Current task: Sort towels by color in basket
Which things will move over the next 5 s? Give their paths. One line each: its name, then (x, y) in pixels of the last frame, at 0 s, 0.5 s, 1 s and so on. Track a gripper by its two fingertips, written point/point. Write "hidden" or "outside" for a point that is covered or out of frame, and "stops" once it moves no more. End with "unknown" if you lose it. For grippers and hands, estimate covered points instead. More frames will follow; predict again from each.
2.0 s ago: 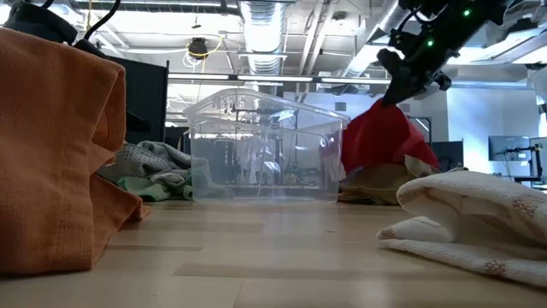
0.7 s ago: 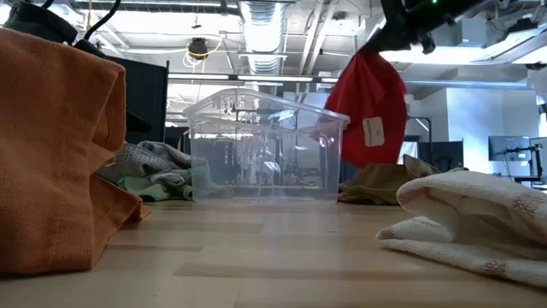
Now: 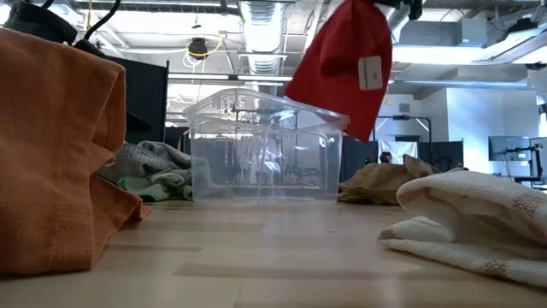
red towel: (345, 70) (338, 42) (306, 43) (288, 64) (290, 90) (293, 111) (292, 119) (286, 135) (280, 156) (276, 166) (276, 167)
robot's right gripper: outside outside outside outside (293, 31)/(293, 31) (295, 46)/(296, 47) (296, 50)/(297, 51) (280, 82)/(280, 82) (274, 108)/(275, 109) (267, 121)/(268, 122) (269, 126)/(272, 128)

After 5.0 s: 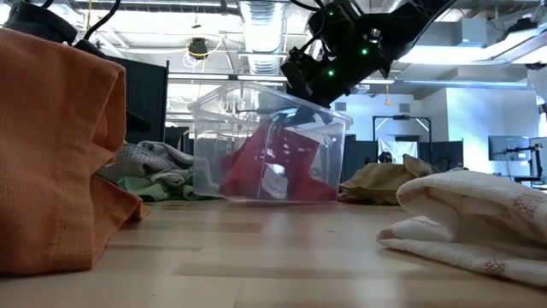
red towel: (276, 167) (288, 172) stops
clear plastic bin: (268, 145) (282, 150) stops
robot's left gripper: (150, 119)/(142, 115) (150, 119)/(142, 115) (150, 119)/(142, 115) (150, 119)/(142, 115) (150, 119)/(142, 115) (153, 117)/(148, 116) (158, 105)/(156, 95) (158, 98)/(154, 85) (153, 75)/(142, 59) outside outside
robot's right gripper: (269, 126)/(272, 128) (265, 117)/(272, 123) (265, 105)/(272, 111) (274, 95)/(278, 99) (295, 40)/(296, 49) (341, 4)/(329, 26) outside/(371, 2) outside/(378, 5) outside/(380, 9) outside/(364, 23) (375, 3)/(359, 28)

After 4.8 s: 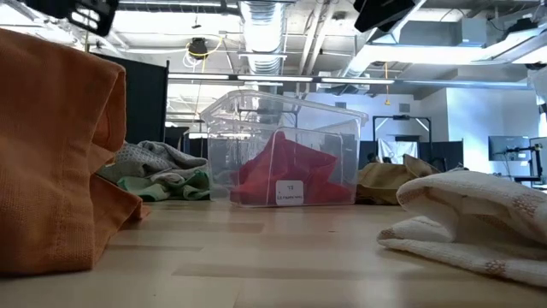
orange towel: (53, 152) (52, 159) (55, 172) (59, 178) (84, 114) (140, 86) (203, 71) (255, 61) (265, 76) (273, 96) (270, 136)
orange towel: (73, 192) (72, 194) (69, 199) (68, 201) (90, 177) (98, 170) (101, 169) stops
robot's left gripper: outside outside outside outside (57, 48)/(57, 48) outside outside outside outside (283, 8)/(283, 8) (290, 73)/(290, 73)
robot's right gripper: (375, 3)/(359, 28) (378, 3)/(359, 26) outside/(368, 11) outside/(372, 7) outside/(372, 7) outside outside outside/(410, 1) outside/(414, 16) outside/(413, 15) outside/(411, 12)

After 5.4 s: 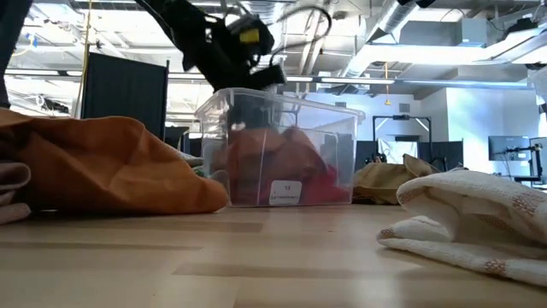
red towel: (288, 185) (264, 186) stops
orange towel: (266, 157) (241, 164) (242, 154) stops
orange towel: (103, 168) (103, 168) (103, 168) (103, 168) (103, 168) (104, 169) (104, 172) (105, 149) (106, 126) (99, 98) (104, 77)
dusty pink towel: (11, 191) (11, 191) (11, 191) (11, 191) (11, 191) (11, 191) (11, 191) (12, 187) (14, 183) stops
clear plastic bin: (278, 150) (249, 148) stops
robot's left gripper: (285, 137)/(285, 137) (260, 165)/(259, 166) (272, 142)/(261, 142) (259, 66)/(244, 57) (187, 8)/outside (100, 19)/outside (39, 117)/outside (20, 122)/outside (18, 80)/(17, 80) outside outside
robot's right gripper: outside/(397, 1) outside/(373, 6) outside/(366, 9) outside/(367, 11) outside outside outside outside outside outside outside

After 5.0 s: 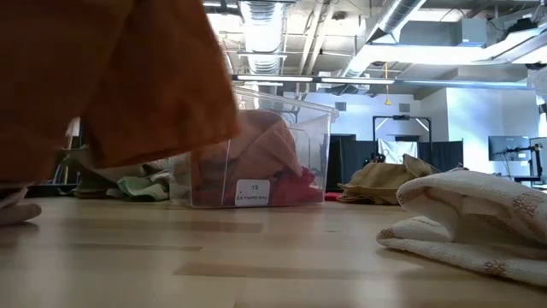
orange towel: (241, 151) (241, 151) (241, 151) (241, 151) (241, 151) (241, 151) (241, 153) (241, 157) (240, 161) stops
orange towel: (104, 77) (162, 77) (203, 50) (186, 31) (212, 17) (256, 29) (263, 53) (261, 80) (247, 107) (240, 111) (236, 103)
robot's left gripper: outside outside outside outside outside (208, 6)/(200, 4) (205, 22)/(193, 18) outside outside outside outside
robot's right gripper: outside outside outside/(222, 5) outside/(200, 23) outside (251, 15)/(252, 16) (263, 68)/(264, 69) (251, 97)/(251, 98) (227, 144)/(228, 144) (230, 144)/(233, 147) (241, 97)/(247, 106)

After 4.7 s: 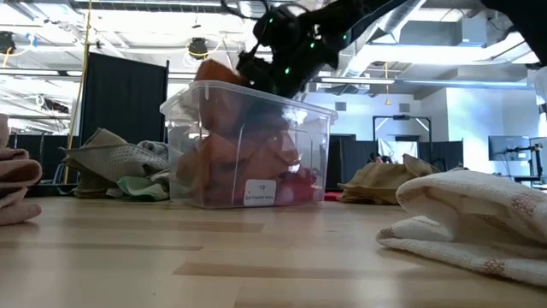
orange towel: (239, 106) (234, 101) (237, 110) (237, 117) (232, 137) (232, 132) stops
dusty pink towel: (15, 180) (15, 180) (15, 180) (15, 180) (15, 180) (15, 180) (21, 174) (35, 156) (50, 137) (75, 110) (103, 87)
robot's left gripper: outside outside outside outside (3, 22)/outside outside outside outside outside outside outside
robot's right gripper: (231, 127)/(237, 133) (246, 94)/(251, 104) (257, 74)/(261, 85) (220, 95)/(223, 105) (223, 147)/(227, 154) (238, 46)/(238, 58) outside outside outside outside outside

